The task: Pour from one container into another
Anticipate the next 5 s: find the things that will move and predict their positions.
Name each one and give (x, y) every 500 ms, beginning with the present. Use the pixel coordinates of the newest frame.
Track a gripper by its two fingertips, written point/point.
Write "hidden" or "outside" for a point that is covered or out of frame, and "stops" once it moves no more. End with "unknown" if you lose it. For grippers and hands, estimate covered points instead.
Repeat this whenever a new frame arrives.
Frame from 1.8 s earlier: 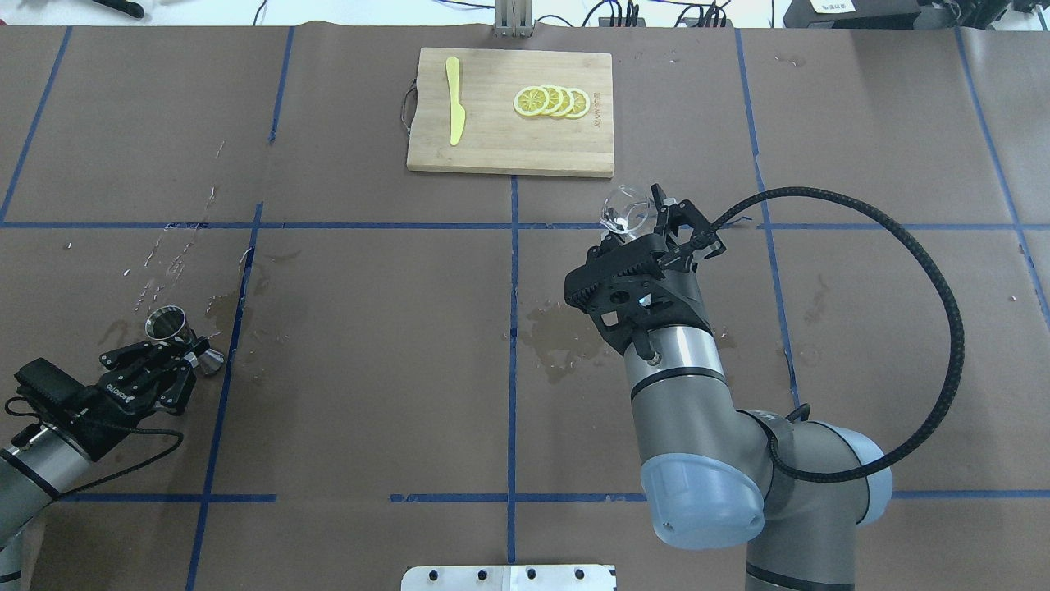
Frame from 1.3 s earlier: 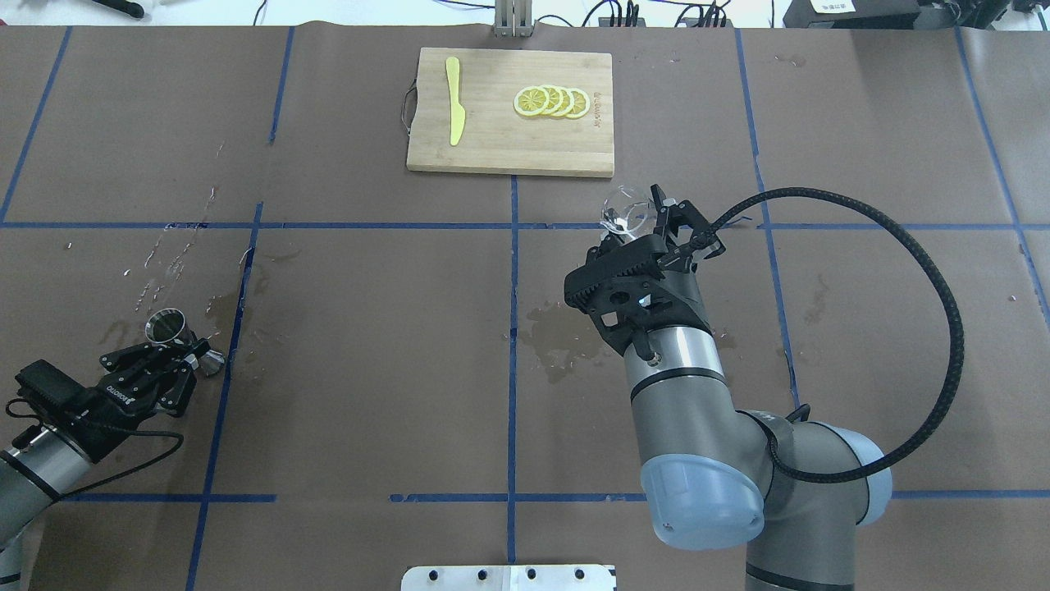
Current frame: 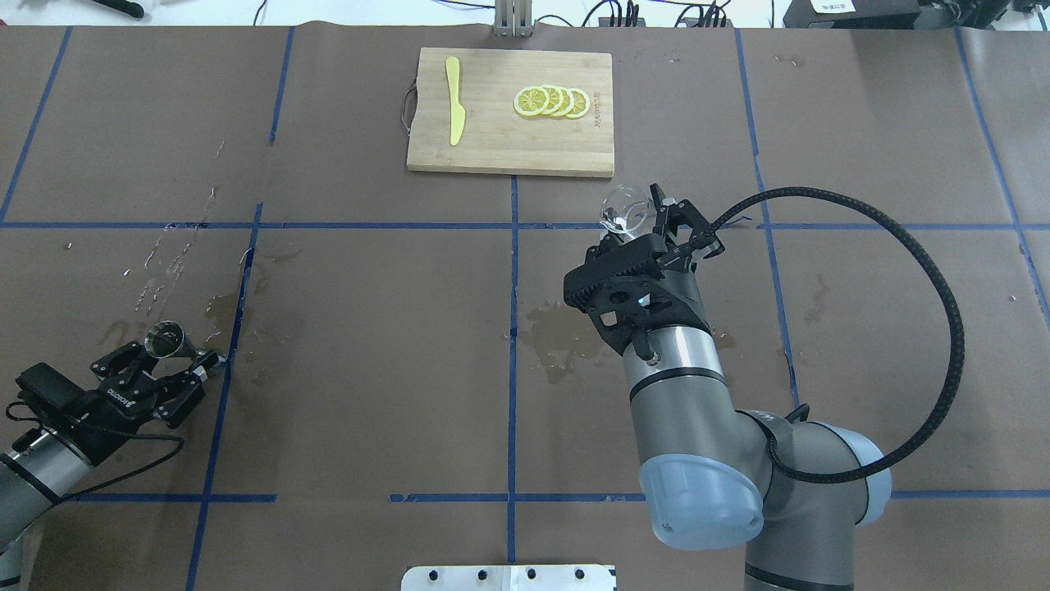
robot's left gripper: (193, 338)/(218, 353) (176, 334)/(222, 362) (166, 319)/(214, 346) (151, 306)/(199, 334) (131, 272)/(179, 307) (80, 195)/(129, 241) (5, 111)/(63, 165) outside outside outside outside

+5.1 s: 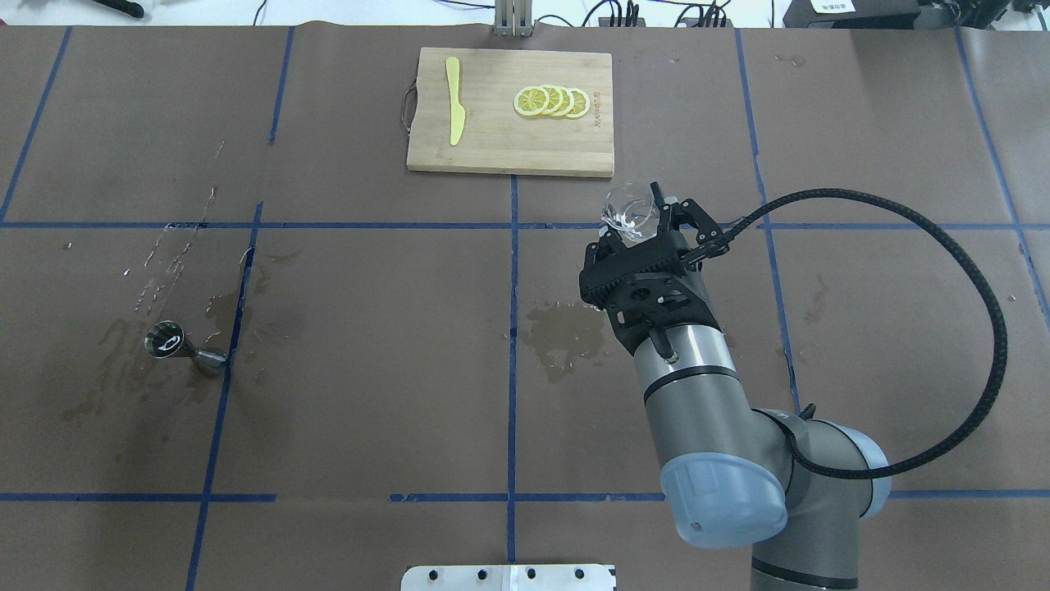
clear glass cup: (628, 212) (677, 229) (725, 247) (767, 269) (802, 296) (819, 317) (822, 333) (823, 343) stops
robot's right gripper: (612, 204)/(653, 184) (641, 210)/(683, 192) (704, 232)/(745, 217) (742, 255)/(780, 244) (773, 282)/(808, 274) (786, 301)/(819, 296) (789, 318)/(820, 314) (790, 328)/(821, 325) (790, 331)/(821, 328) (788, 333)/(820, 330) (776, 340)/(832, 335)

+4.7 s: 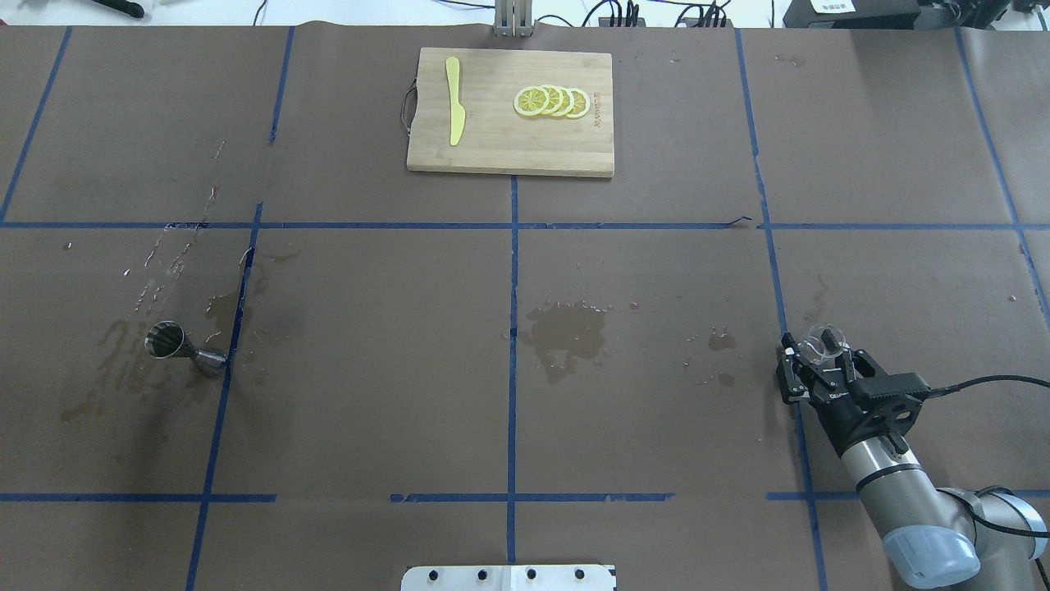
robot's right gripper: (787, 334)/(819, 330) (775, 341)/(833, 335) (778, 335)/(836, 331) (788, 324)/(849, 320) (782, 313)/(844, 307) (802, 262)/(864, 254) (885, 212)/(949, 201) (1040, 230)/outside outside outside outside

